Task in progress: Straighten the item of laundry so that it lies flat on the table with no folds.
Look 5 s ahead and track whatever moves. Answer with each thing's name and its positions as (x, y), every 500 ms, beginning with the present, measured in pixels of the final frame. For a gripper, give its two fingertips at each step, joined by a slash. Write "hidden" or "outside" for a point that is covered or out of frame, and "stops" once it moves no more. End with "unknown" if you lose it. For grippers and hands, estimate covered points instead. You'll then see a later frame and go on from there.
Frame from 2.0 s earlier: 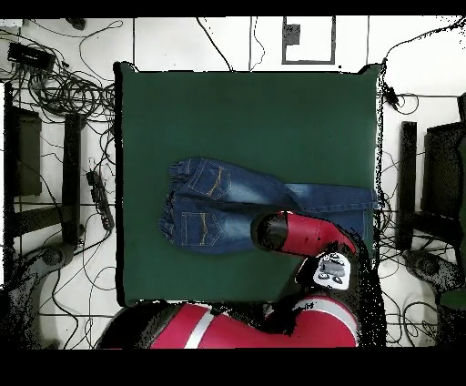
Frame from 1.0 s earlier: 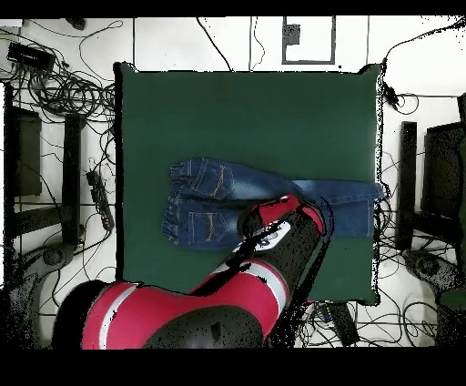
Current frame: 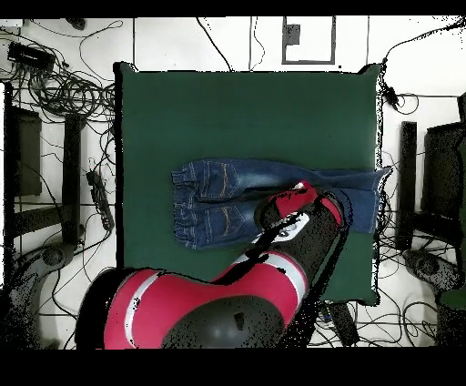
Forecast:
blue denim jeans: (269, 202) (270, 201) (271, 200) (271, 200) (271, 199) (272, 198) (273, 194) stops
gripper: (318, 188)/(325, 199) (318, 185)/(325, 197) (312, 179)/(319, 191) (314, 180)/(321, 192) (309, 173)/(318, 183) (312, 168)/(322, 179) (313, 149)/(325, 157) (303, 144)/(314, 153) (319, 158)/(326, 169) (318, 167)/(322, 180) (306, 164)/(313, 176)

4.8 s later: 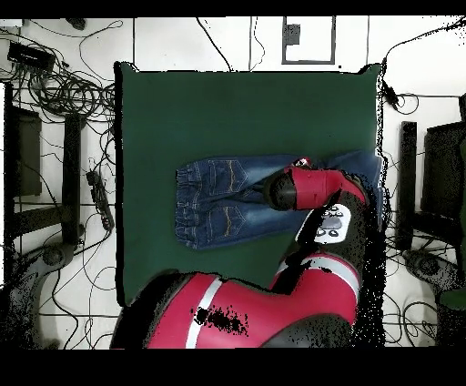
gripper: (313, 166)/(319, 179) (298, 163)/(305, 175) (296, 170)/(303, 183) (291, 168)/(297, 181) (282, 169)/(289, 181) (291, 175)/(297, 187) (307, 186)/(313, 198) (308, 196)/(313, 208) (311, 195)/(316, 208) (313, 197)/(318, 210) (327, 199)/(331, 212)

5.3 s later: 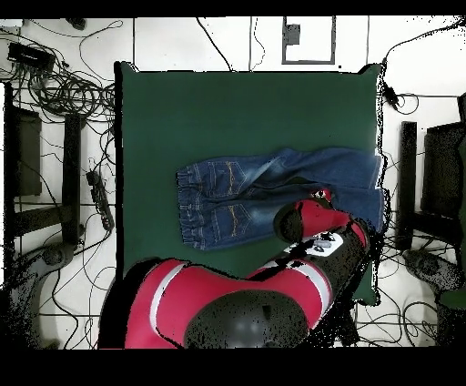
gripper: (335, 196)/(338, 209) (337, 195)/(340, 207) (337, 194)/(341, 207) (342, 193)/(345, 207) (350, 177)/(353, 191) (353, 173)/(356, 187) (347, 179)/(350, 192) (346, 180)/(349, 193) (348, 179)/(351, 192) (357, 177)/(361, 189) (368, 173)/(373, 185)

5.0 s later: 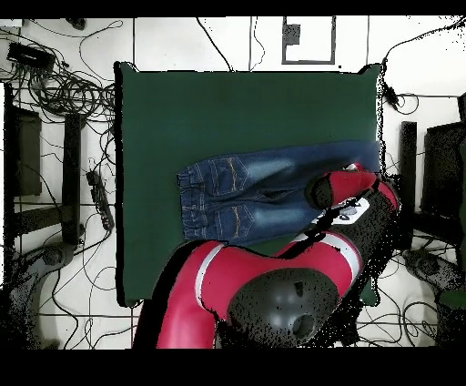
gripper: (368, 172)/(373, 185) (368, 173)/(372, 186) (368, 168)/(372, 182) (353, 162)/(356, 176) (320, 163)/(324, 177) (288, 164)/(291, 178) (258, 164)/(262, 178) (244, 170)/(248, 183) (233, 183)/(236, 197) (229, 189)/(232, 203) (222, 195)/(225, 208)

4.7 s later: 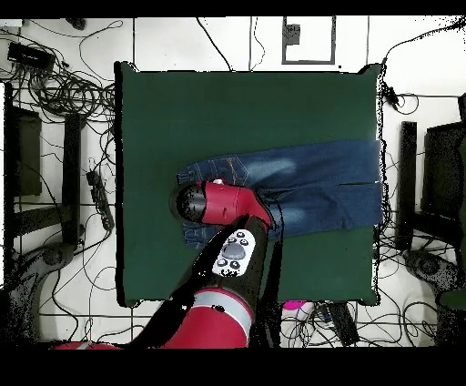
blue denim jeans: (280, 192) (280, 192) (276, 197) (276, 196) (275, 194) (275, 194) (273, 194) (267, 198) (263, 200) (261, 200) (258, 200)
gripper: (228, 191)/(231, 205) (215, 199)/(218, 212) (197, 206)/(202, 219) (205, 199)/(208, 212) (207, 193)/(209, 206) (207, 193)/(209, 206) (200, 195)/(202, 208) (187, 200)/(191, 213) (180, 203)/(184, 216) (180, 203)/(183, 216) (176, 202)/(179, 215)

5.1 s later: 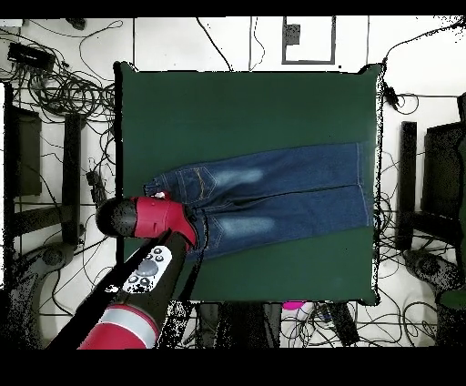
blue denim jeans: (257, 200) (257, 200) (262, 200) (266, 199) (268, 198) (267, 199) (263, 199) stops
gripper: (174, 202)/(177, 215) (176, 201)/(178, 214) (198, 189)/(199, 203) (235, 179)/(234, 194) (244, 185)/(243, 199) (234, 184)/(233, 199) (217, 187)/(218, 201) (192, 190)/(194, 204) (188, 188)/(190, 202) (189, 187)/(190, 201) (183, 188)/(182, 202)

